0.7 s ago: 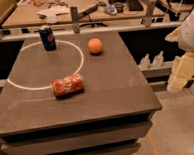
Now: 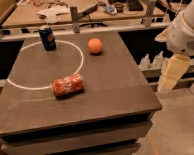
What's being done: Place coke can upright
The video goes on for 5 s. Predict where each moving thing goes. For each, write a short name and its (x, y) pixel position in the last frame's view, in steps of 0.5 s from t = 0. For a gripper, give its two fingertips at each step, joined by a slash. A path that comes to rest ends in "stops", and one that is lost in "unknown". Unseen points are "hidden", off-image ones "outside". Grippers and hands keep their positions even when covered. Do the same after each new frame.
red coke can: (67, 85) (67, 85) (67, 85) (67, 85) (67, 85) (67, 85) (67, 85) (67, 81) (66, 77) (66, 76) (73, 73)
robot gripper: (162, 92)/(156, 39) (145, 94)/(136, 44) (127, 96)/(116, 49) (109, 98)/(98, 53) (90, 101)/(82, 57) (75, 102)/(70, 62) (68, 101)/(64, 68) (65, 94)/(63, 69) (63, 88)/(62, 69) (62, 85)/(61, 65) (68, 81)/(71, 63)

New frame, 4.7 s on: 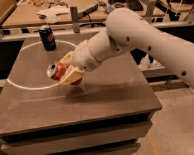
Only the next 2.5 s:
red coke can: (65, 74) (77, 73) (89, 72) (99, 73) (103, 74) (104, 74)
robot gripper: (61, 83)/(62, 63) (72, 80)/(75, 63) (82, 78)/(89, 63) (91, 77)/(100, 64) (95, 80)/(103, 67) (108, 90)/(121, 61)

